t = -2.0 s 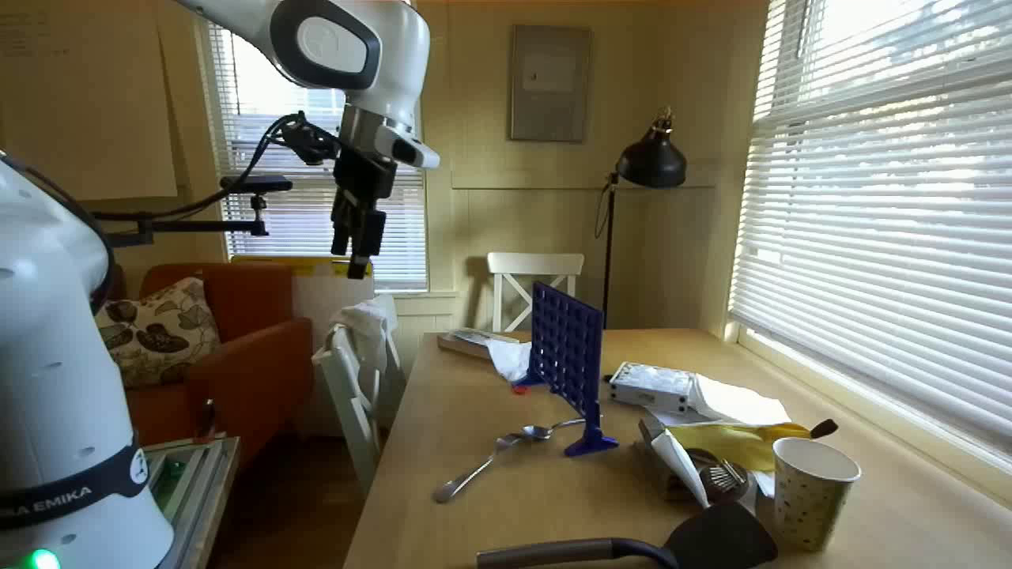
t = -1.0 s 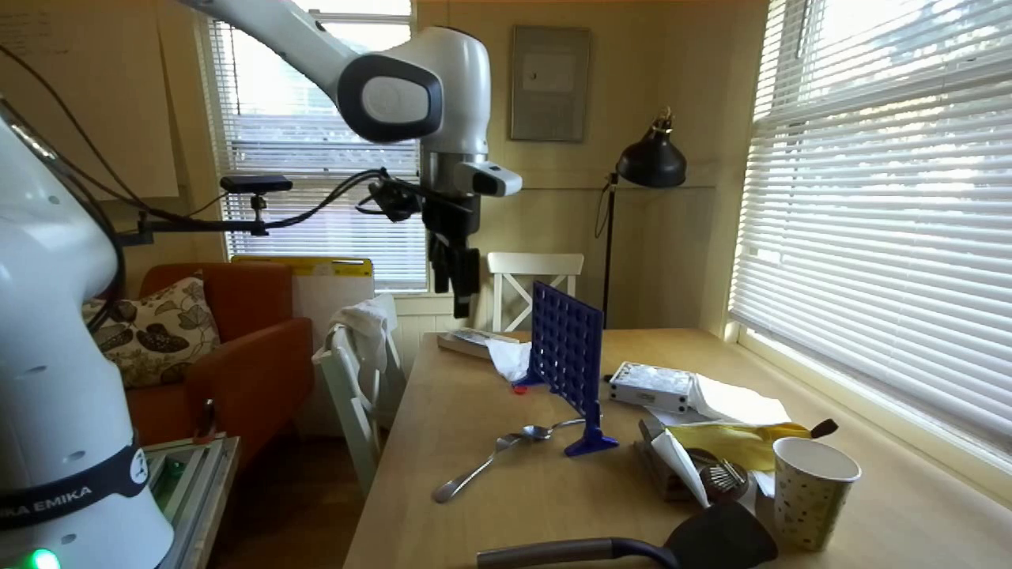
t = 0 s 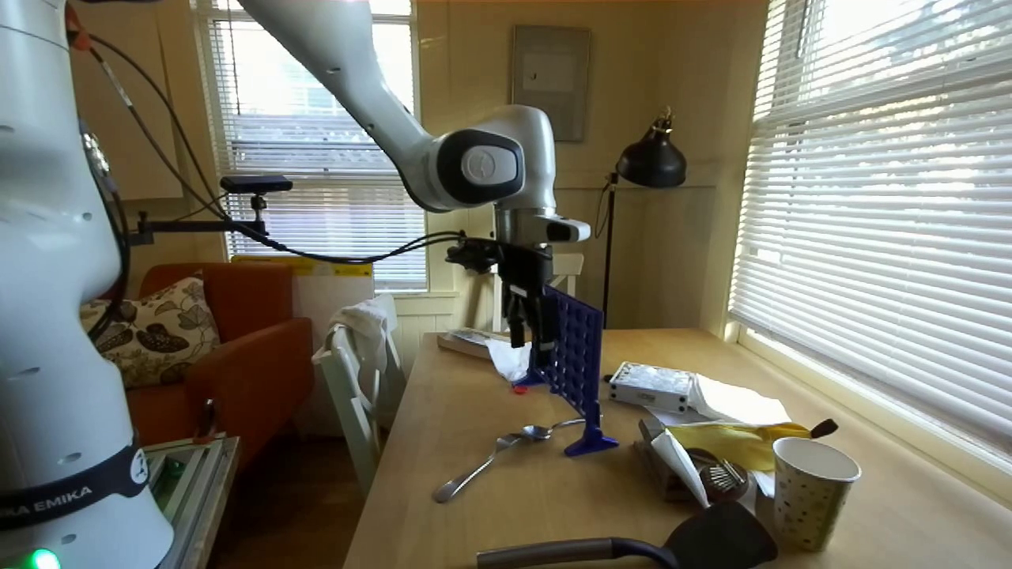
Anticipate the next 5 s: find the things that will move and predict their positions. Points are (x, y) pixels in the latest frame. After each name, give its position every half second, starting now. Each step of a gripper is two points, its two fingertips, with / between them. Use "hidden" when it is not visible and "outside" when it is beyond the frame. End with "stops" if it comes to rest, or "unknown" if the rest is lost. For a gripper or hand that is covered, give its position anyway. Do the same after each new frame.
gripper: (546, 364)/(522, 348) (571, 380)/(543, 365) (569, 393)/(546, 374) (557, 402)/(546, 379) (559, 409)/(547, 387) (552, 415)/(534, 398) (562, 413)/(543, 398) (548, 427)/(530, 407) (554, 427)/(533, 409) (564, 426)/(537, 408) (567, 434)/(545, 417)

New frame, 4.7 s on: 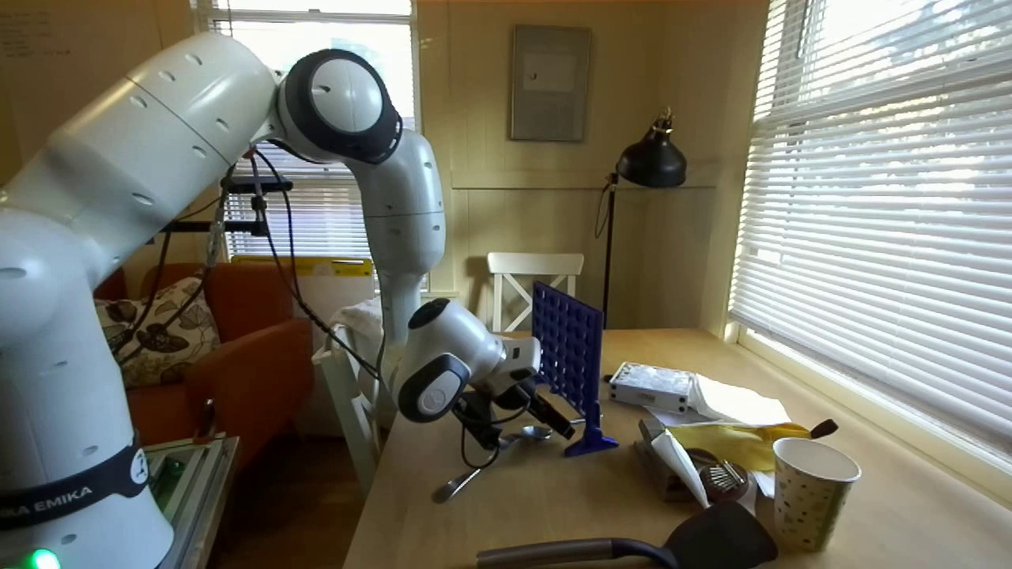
metal spoon: (552, 428) (552, 428) (539, 422) (526, 416) (512, 409) (493, 415) (470, 420) (458, 412) (468, 394) (484, 386) (501, 387)
gripper: (568, 432)/(541, 412) (565, 430)/(550, 418) (561, 425)/(558, 423) (536, 413)/(533, 411) (513, 409)/(511, 407) (493, 414)/(492, 412) (472, 423)/(470, 421) (456, 411)/(454, 410) (474, 393)/(472, 392) (484, 381)/(481, 381) (501, 381)/(498, 381)

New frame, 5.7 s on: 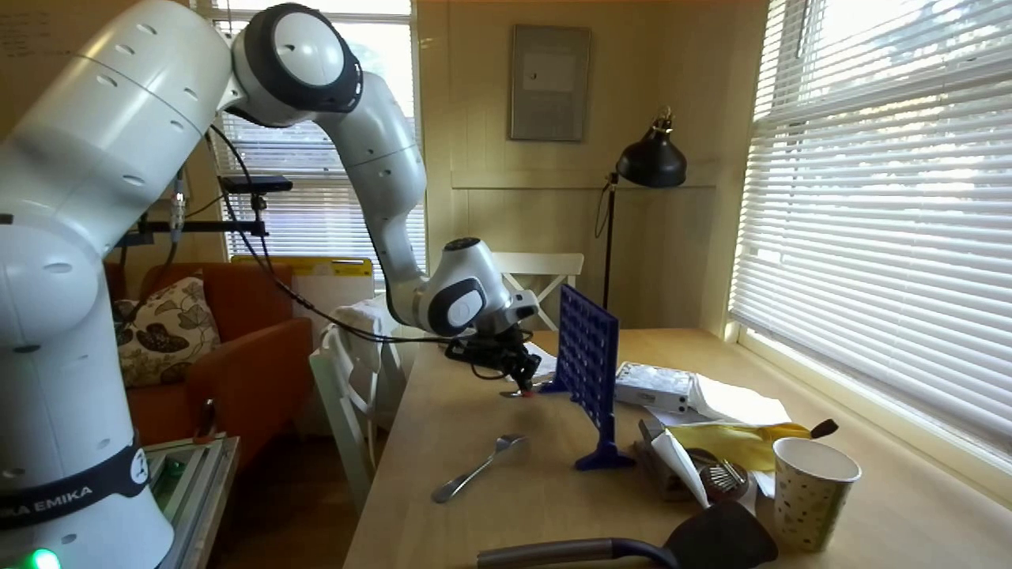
metal spoon: (527, 389) (525, 381) (535, 365) (561, 337) (571, 324) (572, 315) (570, 321) (562, 337) stops
gripper: (527, 388)/(524, 387) (524, 385)/(521, 385) (532, 364)/(529, 364) (568, 333)/(565, 333) (570, 332)/(567, 332) (573, 313)/(570, 313) (571, 323)/(568, 324) (565, 337)/(562, 337) stops

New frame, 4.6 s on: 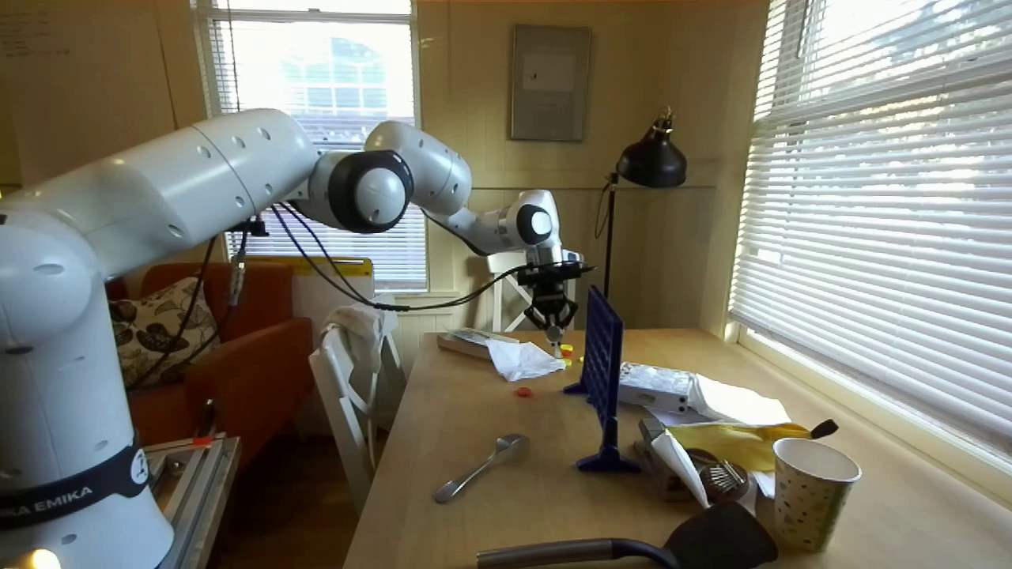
metal spoon: (560, 343) (566, 342) (566, 346) (559, 348) (549, 348) (549, 346) (560, 342) (556, 345) (547, 348) (534, 352) (508, 356)
white paper napkin: (522, 360) (522, 360) (522, 360) (517, 360) (510, 362) (508, 364) stops
yellow game disc: (566, 364) (566, 364) (566, 364) (561, 367) (559, 373) (561, 375) (561, 375) (561, 375) (557, 375) (546, 378) (522, 386)
gripper: (559, 344)/(555, 345) (566, 340)/(563, 341) (567, 344)/(564, 345) (561, 347)/(558, 348) (550, 353)/(547, 353) (554, 348)/(550, 348) (565, 337)/(561, 337) (562, 345)/(558, 346) (550, 351)/(546, 352) (538, 353)/(535, 353) (511, 355)/(508, 354)

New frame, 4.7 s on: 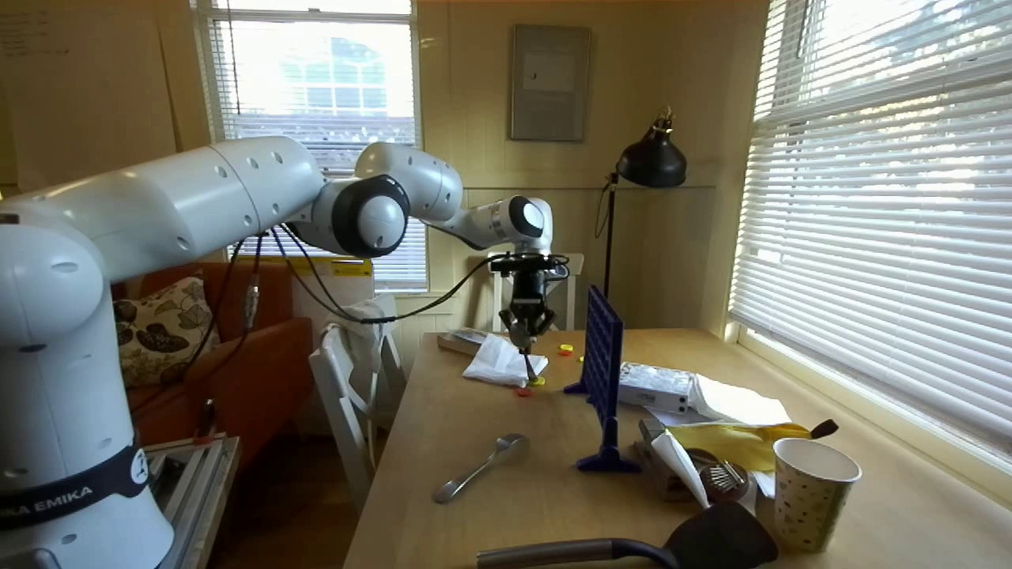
metal spoon: (525, 352) (494, 358) (484, 352) (503, 345) (519, 342) (530, 359) (536, 368) stops
yellow game disc: (538, 381) (510, 391) (500, 394) stops
gripper: (528, 354)/(525, 354) (494, 355)/(491, 354) (483, 348)/(480, 348) (512, 326)/(509, 326) (521, 344)/(519, 344) (532, 349)/(527, 348) (534, 331)/(519, 330) (484, 362)/(466, 354) (480, 372)/(464, 363) (499, 393)/(469, 385) (517, 382)/(480, 379)

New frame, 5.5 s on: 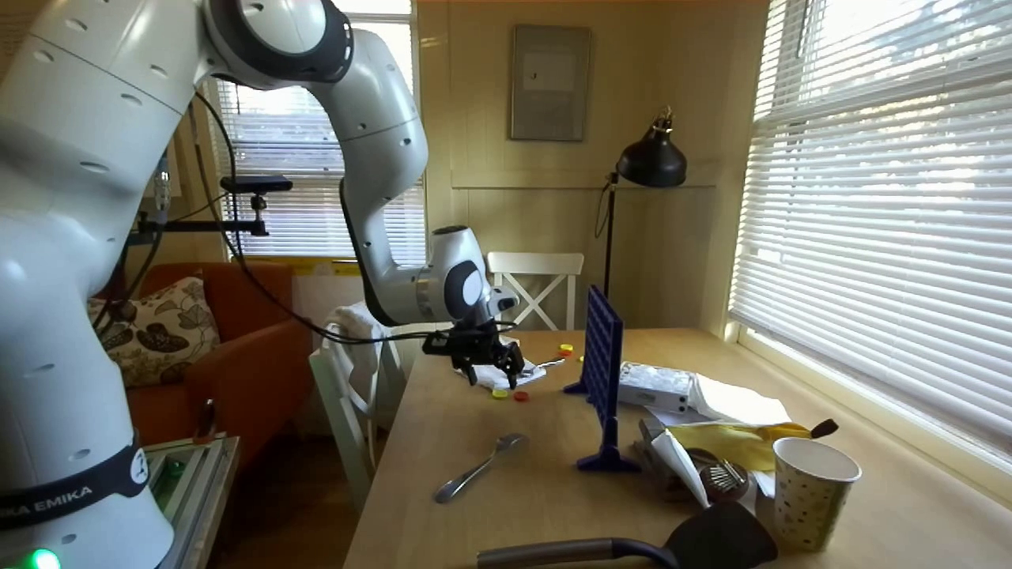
gripper: (512, 386)/(475, 383) (514, 388)/(477, 386) (508, 381)/(471, 378) (509, 392)/(472, 387) (515, 396)/(477, 391) (517, 397)/(482, 392) (513, 394)/(496, 393) (512, 389)/(496, 388) (512, 366)/(491, 367) (509, 384)/(471, 383) (514, 391)/(477, 387)

